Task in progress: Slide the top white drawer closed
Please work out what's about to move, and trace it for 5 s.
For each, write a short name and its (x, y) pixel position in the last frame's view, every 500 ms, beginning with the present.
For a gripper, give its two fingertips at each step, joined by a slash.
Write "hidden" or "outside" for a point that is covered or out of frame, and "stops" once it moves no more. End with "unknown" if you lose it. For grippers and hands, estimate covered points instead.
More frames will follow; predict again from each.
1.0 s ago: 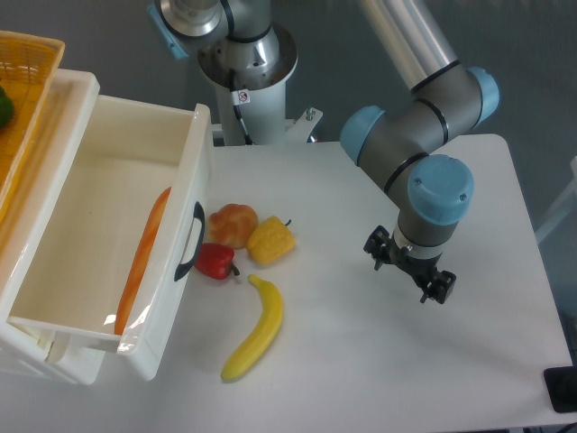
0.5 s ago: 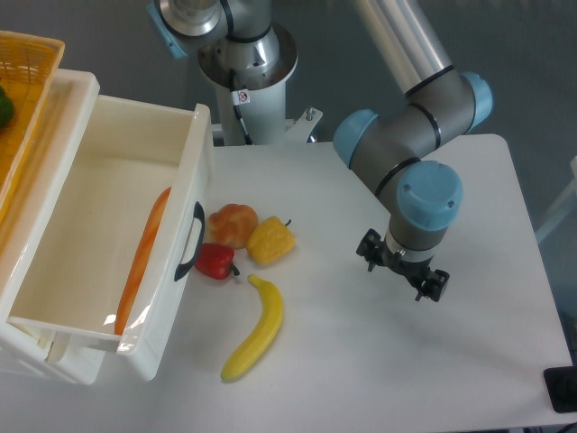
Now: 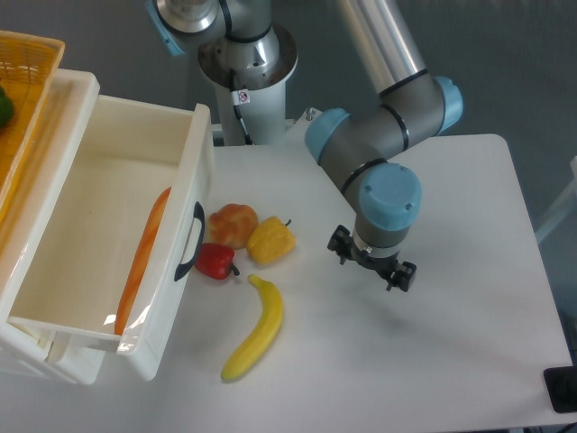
white drawer with black handle: (117, 235) (117, 235) (117, 235) (117, 235) (116, 235) (115, 235) (114, 235) (114, 235) (105, 233) (84, 230) (60, 225)
long orange baguette: (147, 262) (147, 262) (147, 262) (147, 262) (147, 262) (145, 262) (144, 262) (144, 262) (137, 260) (120, 257) hidden
gripper: (389, 285)/(346, 261) (345, 286)/(299, 267) (269, 285)/(263, 284) (218, 255)/(218, 255) (212, 227)/(212, 227) (206, 230)/(206, 230) (208, 232)/(208, 232) (214, 243)/(214, 243) (193, 243)/(193, 243) (174, 241)/(174, 241) (151, 237)/(151, 237)

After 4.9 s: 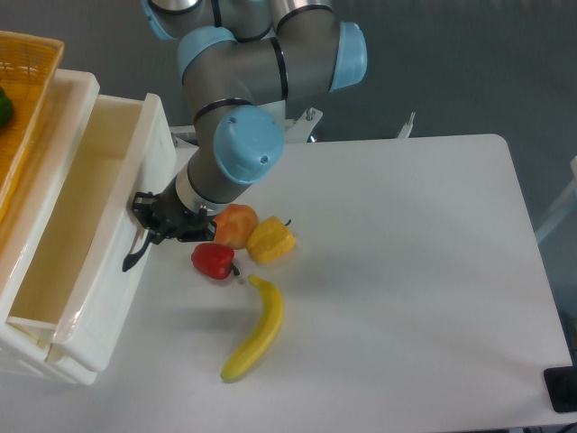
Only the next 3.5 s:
white drawer with black handle: (66, 226) (41, 222) (34, 221) (27, 220) (20, 218) stops
gripper: (156, 238)/(156, 238) (130, 239)/(130, 239) (114, 238)/(114, 238) (110, 240)/(110, 240) (149, 250)/(147, 249) (271, 280)/(222, 269) (367, 284)/(312, 284) (447, 277)/(395, 262)

